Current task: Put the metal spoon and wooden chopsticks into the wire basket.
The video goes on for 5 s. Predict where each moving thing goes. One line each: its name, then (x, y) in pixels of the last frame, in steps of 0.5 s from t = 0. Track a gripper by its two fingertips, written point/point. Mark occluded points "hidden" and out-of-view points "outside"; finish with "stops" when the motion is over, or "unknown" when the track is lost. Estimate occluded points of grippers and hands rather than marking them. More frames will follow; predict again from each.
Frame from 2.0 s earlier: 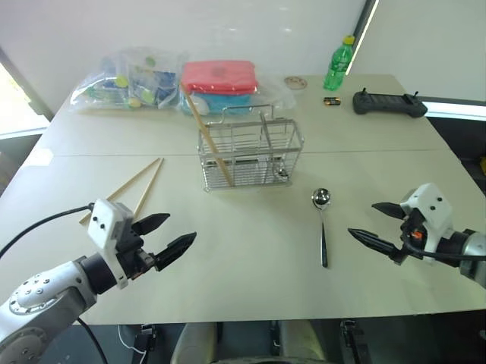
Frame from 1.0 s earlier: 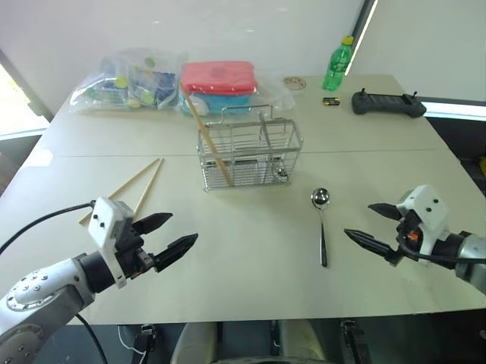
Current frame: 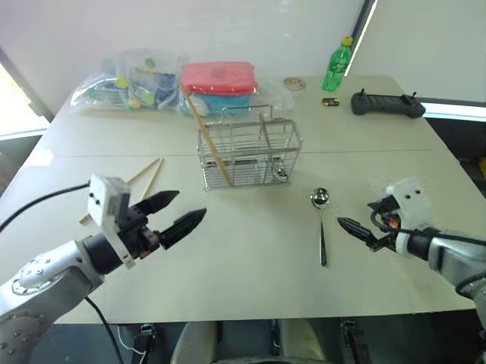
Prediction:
metal spoon: (321, 223) (321, 223) (321, 223) (321, 223) (321, 223) (321, 223) (321, 223) (341, 160) (365, 80) (332, 47) (292, 102)
left gripper: (180, 192)/(207, 209) (188, 184)/(214, 207) (191, 187)/(217, 211) (190, 180)/(217, 206) (191, 177)/(219, 202) (190, 173)/(217, 197) (190, 170)/(219, 194) (188, 163)/(217, 187) (187, 155)/(217, 179) (188, 149)/(217, 174) (185, 150)/(213, 175)
right gripper: (367, 205)/(337, 218) (346, 197)/(317, 212) (327, 199)/(304, 217) (318, 207)/(314, 212) (319, 206)/(305, 214) (321, 199)/(298, 214) (317, 205)/(305, 212) (340, 145)/(331, 151) (370, 69)/(363, 73) (339, 30)/(333, 34) (297, 93)/(291, 97)

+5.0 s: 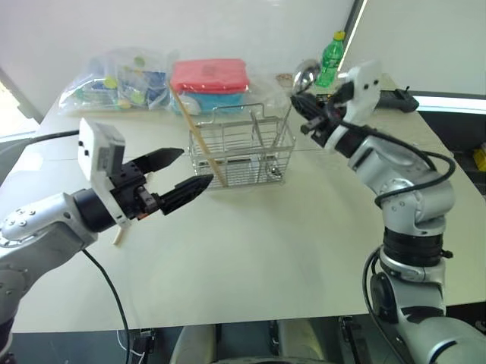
metal spoon: (292, 102) (278, 136) (278, 136) (283, 136) stops
wooden chopstick: hidden hidden (115, 192) (115, 192) (119, 189) (119, 189) (119, 189) (126, 147) (168, 19) (205, 55) (214, 54)
left gripper: (185, 150)/(213, 175) (181, 146)/(211, 172) (104, 143)/(133, 163) (125, 149)/(144, 168) (123, 158)/(142, 178) (118, 163)/(137, 181) (132, 171)/(136, 175) (138, 129)/(141, 132) (162, 6)/(165, 6) (206, 34)/(209, 36) (220, 21)/(223, 24)
right gripper: (297, 93)/(291, 97) (333, 71)/(300, 85) (339, 116)/(327, 149) (345, 135)/(325, 162) (372, 140)/(345, 163) (377, 130)/(349, 153) (381, 123)/(352, 146) (377, 129)/(349, 152) (370, 131)/(344, 154) (373, 127)/(346, 148) (375, 124)/(348, 143)

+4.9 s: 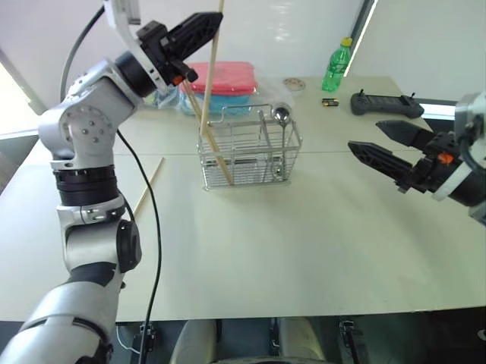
wooden chopstick: (214, 50) (214, 72) (213, 58) (218, 111) (214, 124) (225, 122) stops
wooden chopstick: (142, 198) (142, 198) (142, 198) (142, 198) (138, 200) (147, 196) (150, 195) (143, 190) (152, 163) (181, 100) (210, 55)
left gripper: (220, 13)/(223, 16) (218, 54)/(221, 56) (218, 29)/(222, 31) (215, 55)/(237, 60) (158, 35)/(188, 42) (138, 130)/(163, 144) (152, 154)/(172, 170) (164, 158)/(173, 166) (171, 132)/(175, 134) (186, 58)/(189, 60) (202, 0)/(206, 0)
right gripper: (375, 124)/(348, 143) (374, 124)/(349, 141) (374, 127)/(349, 143) (371, 133)/(346, 149) (358, 148)/(336, 169) (338, 186)/(322, 217) (334, 192)/(318, 223) (333, 193)/(316, 223) (335, 192)/(318, 222) (339, 187)/(322, 216) (342, 187)/(325, 214)

